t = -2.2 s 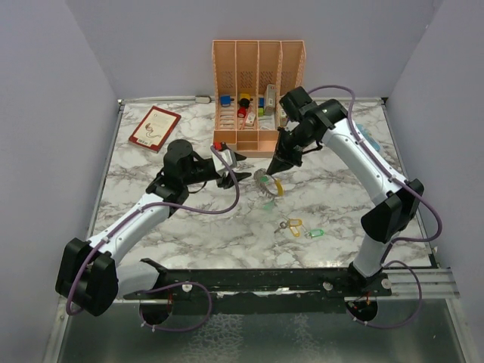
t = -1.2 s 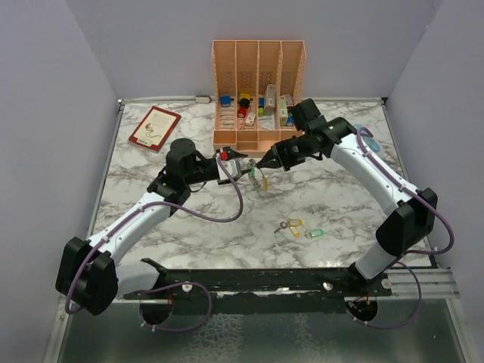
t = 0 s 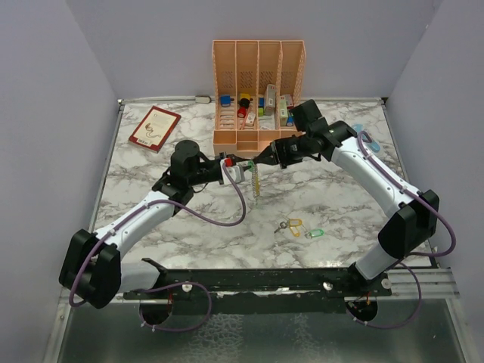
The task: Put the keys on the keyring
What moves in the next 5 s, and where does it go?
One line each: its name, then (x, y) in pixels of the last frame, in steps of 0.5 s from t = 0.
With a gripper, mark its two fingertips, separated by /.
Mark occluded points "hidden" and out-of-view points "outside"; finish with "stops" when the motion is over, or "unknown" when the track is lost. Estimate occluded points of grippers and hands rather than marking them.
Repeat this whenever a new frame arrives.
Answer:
key with green tag: (256, 203) (259, 200) (253, 198) (257, 203) (258, 200) (256, 201) (254, 199) (253, 203) (255, 197) (257, 195) (252, 212)
second key with green tag: (250, 165) (250, 163) (250, 165) (252, 165) (253, 166) (252, 164) (251, 163) (252, 164) (251, 165) (253, 167) (253, 175)
robot's right gripper: (255, 161)/(256, 162) (255, 160)/(255, 161) (255, 162)/(255, 164) (256, 161)/(256, 162) (256, 160)/(256, 161) (256, 161)/(256, 162) (256, 160)/(256, 162) (256, 160)/(256, 161) (255, 160)/(255, 161) (255, 157)/(256, 162) (279, 134)/(285, 157)

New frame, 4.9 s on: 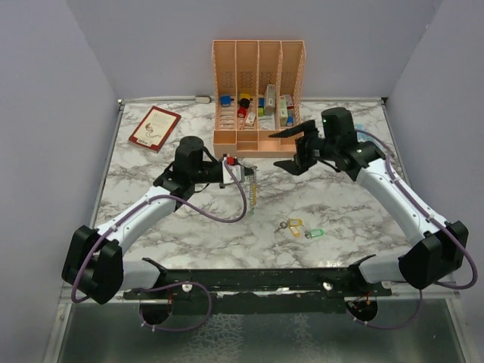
large keyring with yellow sleeve: (253, 188) (255, 193) (256, 198) (257, 203) (253, 200) (248, 197) (252, 201) (259, 199) (251, 194) (256, 194) (259, 187)
key with green tag: (252, 211) (254, 218) (256, 225) (259, 231) (252, 222) (245, 213) (248, 227) (259, 221) (242, 214) (253, 218) (257, 209)
second key with green tag: (253, 174) (253, 179) (254, 185) (254, 190) hidden hidden (253, 190) (258, 186) (255, 181) (256, 178) (257, 173)
robot's left gripper: (253, 171)/(253, 172) (249, 164)/(249, 165) (246, 174)/(246, 175) (254, 183)/(253, 183) (254, 184)/(254, 184) (254, 183)/(254, 184) (256, 179)/(253, 185) (256, 176)/(253, 184) (258, 166)/(257, 174) stops
robot's right gripper: (271, 138)/(275, 163) (277, 147)/(287, 142) (265, 179)/(267, 169) (256, 184)/(257, 178) (253, 185)/(254, 180) (253, 184)/(253, 182) (255, 184)/(255, 183) (259, 179)/(260, 178) (258, 178)/(258, 177) (258, 173)/(259, 172) (260, 170)/(261, 170)

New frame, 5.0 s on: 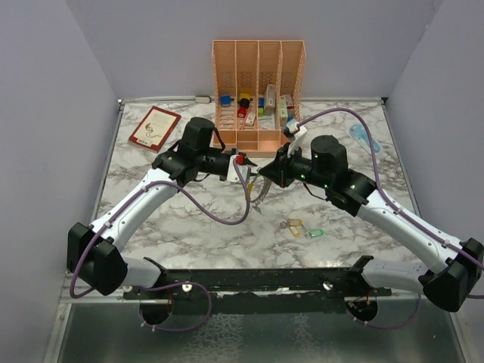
large keyring with yellow sleeve: (259, 187) (259, 185) (262, 182) (265, 179) (266, 178) (267, 179) (265, 182) (262, 183) (263, 182) stops
key with green tag: (257, 209) (256, 205) (259, 201) (264, 195) (265, 191) (273, 195) (263, 204) (252, 205) (259, 201) (264, 202) (264, 200)
second key with green tag: (257, 173) (258, 175) (262, 175) (266, 173) stops
robot's left gripper: (258, 167)/(257, 174) (259, 169)/(259, 170) (260, 169)/(260, 169) (262, 166)/(262, 167) (262, 159)/(261, 164) (262, 152)/(262, 158) (264, 165)/(264, 172) (267, 159)/(267, 167) (268, 163)/(268, 166) (268, 165)/(269, 165) (271, 165)/(271, 166)
robot's right gripper: (260, 170)/(261, 170) (260, 170)/(261, 169) (265, 164)/(266, 164) (267, 162)/(268, 162) (269, 162)/(270, 161) (270, 164)/(271, 164) (270, 163)/(270, 162) (268, 163)/(269, 162) (268, 162)/(269, 162) (271, 159)/(272, 159) (274, 157)/(275, 156)

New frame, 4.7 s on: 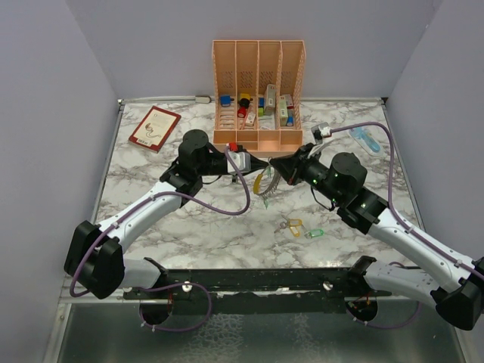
large keyring with yellow sleeve: (266, 181) (267, 181) (265, 179) (264, 182) (260, 184) (244, 191) (235, 180) (232, 183) (230, 184) stops
key with green tag: (265, 203) (262, 199) (259, 196) (264, 199) (269, 194) (257, 184) (254, 181) (254, 178) (238, 181) (200, 192) (199, 190)
second key with green tag: (268, 170) (268, 170) (267, 167) (266, 169) (261, 176) (244, 193) (241, 188) (240, 187) (240, 186) hidden (255, 178)
robot's left gripper: (270, 165)/(270, 166) (270, 166)/(270, 166) (269, 161)/(269, 161) (267, 161)/(267, 161) (258, 169)/(258, 169) (242, 188)/(242, 188) (223, 183)/(223, 185) (210, 180)/(211, 185) (213, 169)/(215, 176) (191, 161)/(199, 171) (197, 156)/(210, 173)
robot's right gripper: (273, 158)/(273, 158) (273, 158)/(274, 158) (271, 162)/(272, 162) (269, 167)/(283, 163) (298, 179)/(316, 182) (293, 208)/(305, 209) (287, 225)/(295, 225) (286, 225)/(293, 225) (250, 187)/(258, 186) (232, 180)/(241, 178) (243, 175)/(253, 172)

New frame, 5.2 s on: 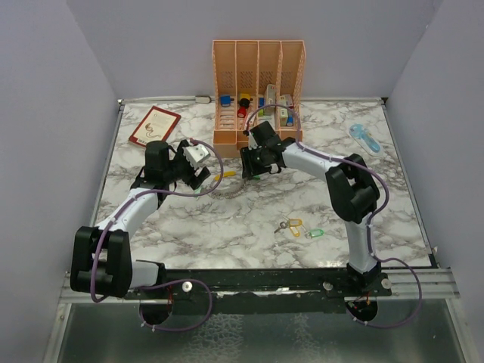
large keyring with yellow sleeve: (228, 185) (228, 185) (228, 185) (228, 185) (228, 185) (228, 185) (234, 182) (250, 158) (254, 170) (254, 175) (255, 175)
key with green tag: (199, 190) (199, 190) (200, 190) (200, 190) (199, 192) (199, 194) (206, 191) (253, 173) (247, 184) (246, 189) (248, 190)
second key with green tag: (255, 178) hidden hidden hidden hidden hidden (258, 177) (258, 156) (260, 173) (258, 180) (254, 180)
robot's left gripper: (198, 156)/(210, 173) (198, 155)/(211, 172) (199, 154)/(211, 171) (199, 153)/(212, 170) (200, 152)/(212, 169) (200, 152)/(213, 169) (204, 146)/(217, 163) (225, 134)/(238, 154) (232, 132)/(246, 152) (235, 140)/(250, 160) (239, 149)/(251, 169)
robot's right gripper: (244, 177)/(252, 175) (247, 184)/(252, 182) (246, 180)/(248, 179) (246, 181)/(249, 179) (247, 183)/(250, 182) (246, 183)/(248, 183) (252, 175)/(252, 175) (253, 146)/(253, 146) (255, 161)/(256, 162) stops

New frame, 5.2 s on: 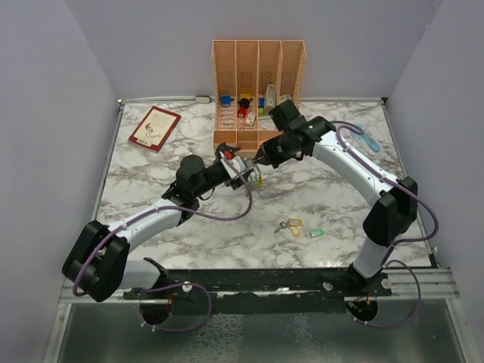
large keyring with yellow sleeve: (255, 175) (254, 175) (254, 175) (253, 174) (253, 174) (254, 176) (255, 178) (256, 181) (252, 188) (253, 194) (259, 195)
key with green tag: (248, 191) (247, 190) (246, 189) (246, 189) (245, 189) (245, 190) (247, 188) (256, 194) (252, 201) (255, 211) (260, 210)
second key with green tag: (253, 179) (253, 179) (253, 179) (253, 179) (253, 180) (254, 181) (256, 183) (259, 187) (253, 194) (254, 201) (259, 200)
robot's left gripper: (242, 149)/(254, 169) (250, 158)/(254, 167) (251, 161)/(252, 164) (252, 162)/(252, 162) (251, 161)/(251, 161) (252, 164)/(252, 164) (248, 164)/(248, 164) (252, 168)/(252, 169) (250, 173)/(250, 173) (251, 177)/(250, 177) (253, 181)/(253, 181)
robot's right gripper: (255, 161)/(255, 162) (253, 159)/(253, 160) (252, 161)/(253, 162) (252, 160)/(253, 161) (251, 160)/(252, 161) (249, 155)/(253, 163) (259, 145)/(269, 164) (282, 141)/(294, 143) (275, 167)/(276, 162) (272, 180)/(272, 173) (263, 180)/(263, 175)

